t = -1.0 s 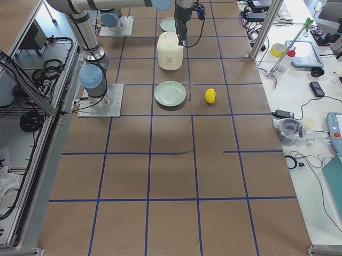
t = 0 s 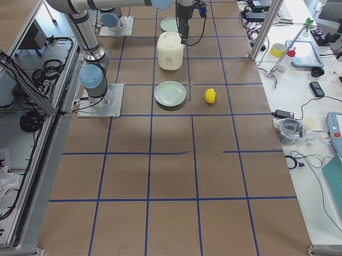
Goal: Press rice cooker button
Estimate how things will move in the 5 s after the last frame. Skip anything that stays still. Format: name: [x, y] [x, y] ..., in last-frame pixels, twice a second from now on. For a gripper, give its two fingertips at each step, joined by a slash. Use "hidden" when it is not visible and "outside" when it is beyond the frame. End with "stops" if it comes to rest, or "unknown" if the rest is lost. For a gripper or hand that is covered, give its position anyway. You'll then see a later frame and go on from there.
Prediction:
black robot gripper: [183, 44]/[184, 44] [184, 43]/[185, 43] [184, 44]/[185, 44] [183, 44]/[184, 44] [179, 39]/[180, 39] [176, 38]/[177, 38] [173, 40]/[174, 41] [170, 43]/[171, 43] [168, 44]/[169, 45] stops

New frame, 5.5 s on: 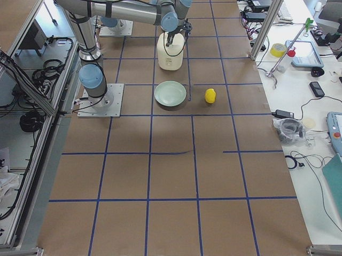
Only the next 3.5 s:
cream rice cooker: [170, 51] [171, 48] [171, 45] [171, 42] stops
black robot gripper: [167, 46]/[168, 46] [173, 43]/[174, 43] [178, 39]/[180, 40] [184, 36]/[185, 36] [186, 44]/[187, 44] stops

